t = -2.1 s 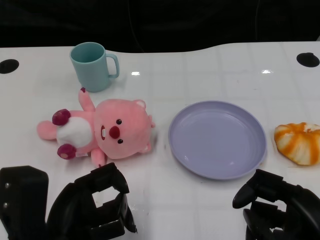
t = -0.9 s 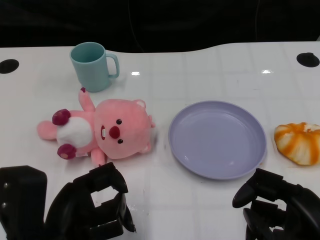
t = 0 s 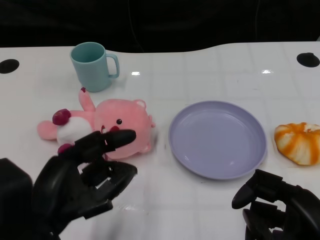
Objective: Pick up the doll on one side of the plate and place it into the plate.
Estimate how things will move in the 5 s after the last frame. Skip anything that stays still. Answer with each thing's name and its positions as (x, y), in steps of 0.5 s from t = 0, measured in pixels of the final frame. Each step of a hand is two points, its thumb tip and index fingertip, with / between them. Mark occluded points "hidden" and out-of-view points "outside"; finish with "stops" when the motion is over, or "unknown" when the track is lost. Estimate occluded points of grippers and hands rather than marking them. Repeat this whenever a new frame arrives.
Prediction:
pink plush doll: (102, 129) (102, 129) (102, 129) (102, 129) (102, 129) (103, 125) (103, 122) (102, 123) (103, 128) (102, 127) (110, 107)
left robot hand: (136, 170)/(135, 134) (121, 163)/(122, 119) (105, 157)/(108, 104) (90, 150)/(95, 88) (82, 148)/(88, 101) (85, 147)/(91, 103) (86, 144)/(91, 106) (87, 143)/(91, 109) (88, 145)/(91, 115) (86, 143)/(91, 111) (92, 125)/(98, 90)

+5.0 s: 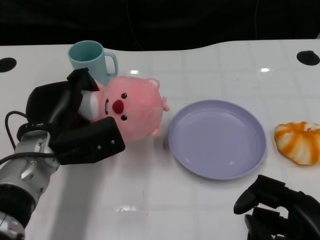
pink plush doll: (110, 107) (138, 102) (186, 102) (217, 113) (223, 120) (219, 116) stops
left robot hand: (92, 125)/(98, 90) (119, 117)/(128, 84) (166, 113)/(174, 82) (194, 122)/(203, 93) (198, 127)/(210, 97) (193, 125)/(203, 74) (182, 127)/(195, 70) (178, 130)/(181, 71) (170, 151)/(169, 96) (159, 183)/(159, 136) (147, 216)/(149, 176)
right robot hand: (246, 215)/(235, 212) (247, 218)/(235, 216) (246, 220)/(235, 218) (245, 222)/(233, 220) (242, 224)/(231, 222) (243, 224)/(231, 222) (245, 223)/(233, 221) (246, 222)/(234, 220) (246, 221)/(234, 219) (245, 219)/(233, 217) (245, 217)/(233, 215)

